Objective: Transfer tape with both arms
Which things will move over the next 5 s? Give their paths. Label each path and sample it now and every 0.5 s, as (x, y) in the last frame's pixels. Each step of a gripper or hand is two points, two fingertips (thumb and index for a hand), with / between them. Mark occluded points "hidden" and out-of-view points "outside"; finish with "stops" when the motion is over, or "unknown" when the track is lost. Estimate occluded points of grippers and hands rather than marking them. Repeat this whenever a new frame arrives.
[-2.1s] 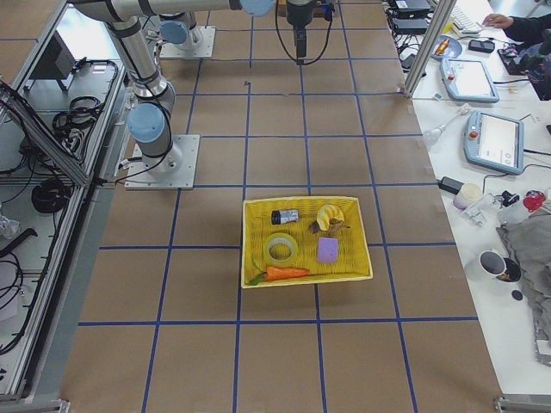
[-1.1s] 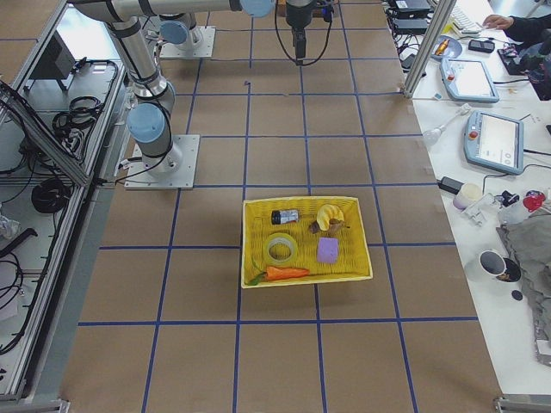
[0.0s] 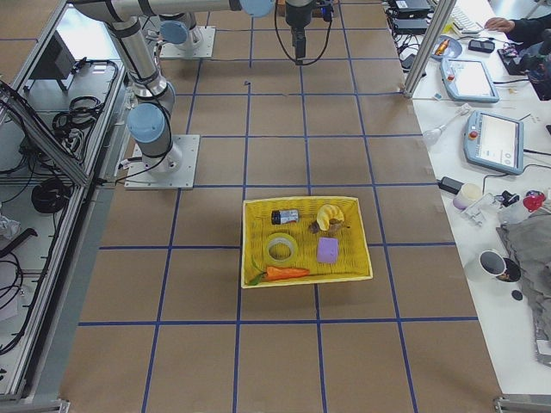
yellow tape roll: (281, 249) (281, 249) (281, 249) (281, 249) (281, 249) (281, 249) (281, 249) (281, 247) (291, 206) (303, 158) (314, 112)
left gripper: (299, 64)/(299, 59) (299, 64)/(299, 60) (305, 108)/(308, 103) (309, 161)/(313, 156) (303, 221)/(306, 215) (293, 236)/(294, 229) (282, 250)/(283, 243) (281, 245)/(282, 241) (291, 202)/(292, 198) (304, 152)/(305, 148) (316, 106)/(316, 102)
human hand: (492, 29)/(485, 27) (492, 28)/(485, 24) (490, 28)/(482, 24) (488, 28)/(480, 23) (488, 28)/(481, 24) (489, 28)/(482, 25) (491, 28)/(483, 25) (511, 41)/(507, 37) outside outside outside

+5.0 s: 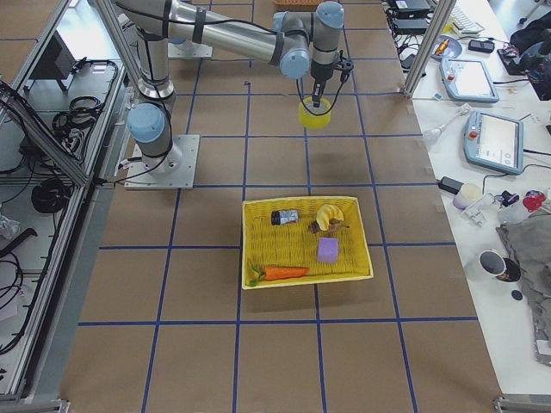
yellow tape roll: (314, 114) (310, 101) (306, 89) (305, 90) (305, 91) (305, 91) (305, 91) (305, 91) (305, 91) (310, 81) (315, 71)
left gripper: (316, 107)/(317, 103) (312, 94)/(313, 91) (308, 82)/(309, 79) (307, 81)/(308, 76) (308, 79)/(309, 74) (307, 78)/(308, 73) (298, 78)/(299, 73) (297, 76)/(298, 71) (295, 74)/(296, 69) stops
right gripper: outside outside outside outside outside outside (307, 52)/(307, 48) (308, 75)/(308, 70) (307, 89)/(307, 84) (311, 78)/(312, 73) (315, 67)/(316, 64)

